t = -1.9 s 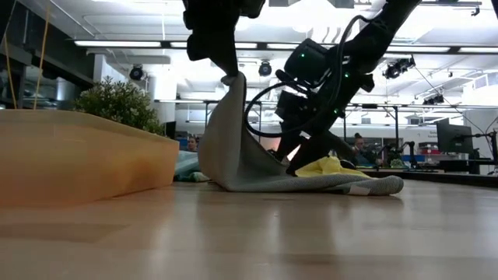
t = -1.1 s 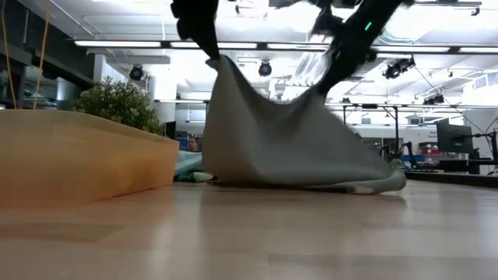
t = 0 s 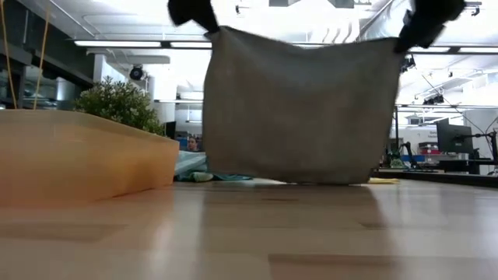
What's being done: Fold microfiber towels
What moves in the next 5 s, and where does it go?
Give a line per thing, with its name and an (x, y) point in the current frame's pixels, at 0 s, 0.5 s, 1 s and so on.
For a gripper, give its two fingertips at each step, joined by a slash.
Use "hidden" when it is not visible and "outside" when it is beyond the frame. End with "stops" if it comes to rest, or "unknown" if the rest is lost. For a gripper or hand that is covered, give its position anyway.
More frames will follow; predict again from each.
gray microfiber towel: (298, 110) (329, 128) (322, 159) (317, 166) (313, 173) (310, 180) (314, 187) stops
robot's left gripper: (216, 35)/(216, 35) (185, 52)/(185, 52) (173, 119)/(173, 119) (177, 132)/(177, 132) (181, 136)/(181, 136) (176, 140)/(178, 139) (205, 117)/(209, 112) (244, 69)/(245, 56) (243, 65)/(243, 52) stops
robot's right gripper: (397, 54)/(397, 54) outside (425, 124)/(425, 124) (406, 154)/(406, 154) (399, 152)/(399, 152) (398, 152)/(399, 152) (372, 118)/(385, 121) (354, 97)/(368, 105) (346, 92)/(361, 101) (347, 92)/(361, 102) (362, 98)/(373, 108)

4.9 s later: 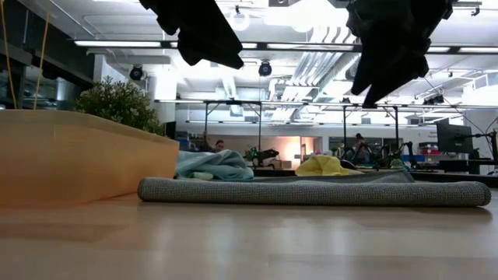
gray microfiber towel: (315, 190) (315, 190) (315, 190) (315, 190) (322, 190) (355, 189) (375, 189) (374, 189) (370, 189) (367, 189) (361, 190)
robot's left gripper: (243, 66)/(242, 53) (242, 83)/(242, 72) (264, 94)/(265, 80) (272, 73)/(277, 56) (274, 75)/(280, 60) (258, 89)/(259, 80) (265, 151)/(262, 148) (259, 193)/(260, 194) (249, 196)/(249, 198) (240, 201)/(240, 201) (237, 195)/(235, 197)
robot's right gripper: (354, 95)/(367, 105) (444, 136)/(439, 145) (404, 140)/(396, 155) (408, 176)/(406, 176) (411, 195)/(410, 195) (464, 192)/(464, 192) (437, 146)/(437, 146) (431, 129)/(431, 129) (444, 138)/(442, 140) outside/(475, 179) outside/(491, 192)

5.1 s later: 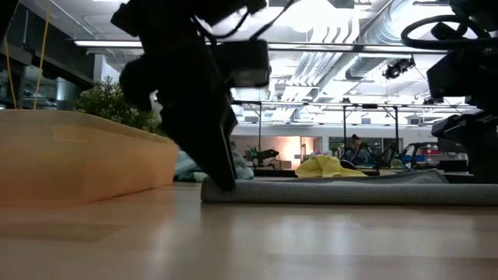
gray microfiber towel: (360, 190) (358, 191) (357, 191) (357, 191) (358, 191) (358, 191) (359, 191) (357, 185) (357, 175) (362, 173) (363, 173)
robot's left gripper: (236, 186)/(233, 188) (231, 195)/(220, 199) (227, 184)/(217, 186) (221, 199)/(214, 208) (218, 206)/(210, 215) (216, 208)/(207, 218) (215, 208)/(208, 217) (211, 206)/(211, 206) (212, 165)/(212, 165) (226, 160)/(226, 160) (241, 156)/(241, 156)
robot's right gripper: outside/(490, 192) outside/(483, 190) outside/(483, 190) outside/(478, 189) outside/(476, 191) outside/(482, 181) outside/(496, 206) outside outside (483, 160)/(483, 160) (474, 163)/(474, 163)

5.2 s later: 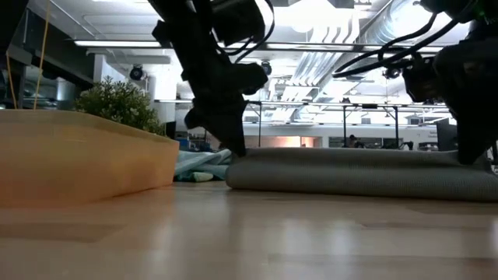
gray microfiber towel: (364, 173) (365, 173) (366, 182) (366, 182) (363, 182) (358, 184) (355, 184) (360, 185) (388, 182) (391, 169) (354, 163)
robot's left gripper: (243, 155)/(244, 155) (251, 149)/(252, 149) (235, 150)/(242, 150) (256, 140)/(258, 133) (244, 187)/(248, 186) (234, 197)/(239, 194) (239, 196)/(244, 194) (241, 186)/(244, 183) (246, 122)/(250, 116) (234, 173)/(240, 174) (236, 194)/(242, 198)
robot's right gripper: (467, 164)/(467, 164) (461, 166)/(461, 166) (449, 160)/(459, 164) (469, 136)/outside (468, 166)/outside (446, 185)/(493, 203) (433, 186)/(458, 195) (447, 192)/(448, 192) (482, 171)/(482, 171) (436, 121)/(436, 121) (374, 112)/(374, 112)

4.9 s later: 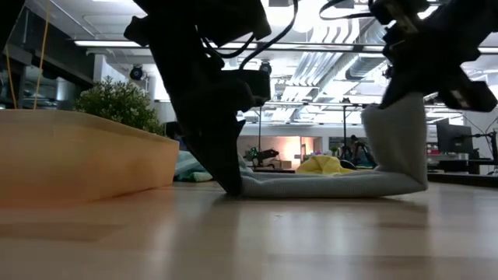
gray microfiber towel: (360, 164) (331, 159) (314, 166) (310, 171) (308, 173) (308, 173) (305, 176) (299, 178) (289, 178) (289, 178) (295, 180)
robot's left gripper: (234, 195)/(240, 199) (242, 193)/(248, 196) (245, 188)/(250, 191) (244, 183)/(249, 186) (237, 112)/(241, 111) (313, 97)/(319, 94) (288, 162)/(292, 168) (273, 189)/(275, 198) (270, 145)/(270, 149) (228, 71)/(227, 53) (192, 52)/(195, 27)
robot's right gripper: (384, 110)/(384, 110) (312, 112)/(312, 112) (275, 127)/(275, 127) (264, 112)/(275, 135) (285, 66)/(298, 100) (346, 140)/(346, 141) (352, 158)/(352, 158) (360, 128)/(360, 128) (360, 115)/(361, 116) (302, 121)/(307, 146) (320, 167)/(323, 190)

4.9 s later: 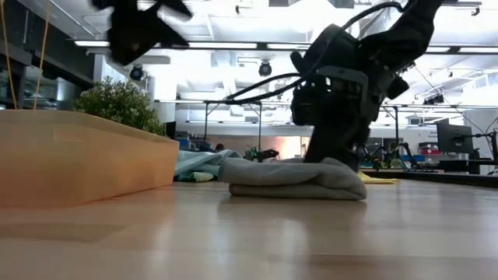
gray microfiber towel: (293, 179) (303, 183) (301, 184) (301, 184) (302, 184) (311, 184) (250, 117) (177, 87) (97, 92) (29, 100) (42, 120)
robot's left gripper: (194, 46)/(197, 21) (188, 73)/(191, 54) (201, 81)/(204, 64) (249, 131)/(244, 127) (296, 185)/(286, 206) (290, 201)/(285, 214) (257, 145)/(257, 145) (136, 46)/(136, 46) (25, 53)/(25, 53) (9, 114)/(9, 114) (60, 135)/(60, 135)
robot's right gripper: (309, 165)/(312, 186) (316, 157)/(333, 187) (288, 130)/(311, 157) (323, 97)/(343, 115) (336, 97)/(355, 114) (333, 98)/(352, 115) (332, 98)/(351, 114) (335, 101)/(354, 116) stops

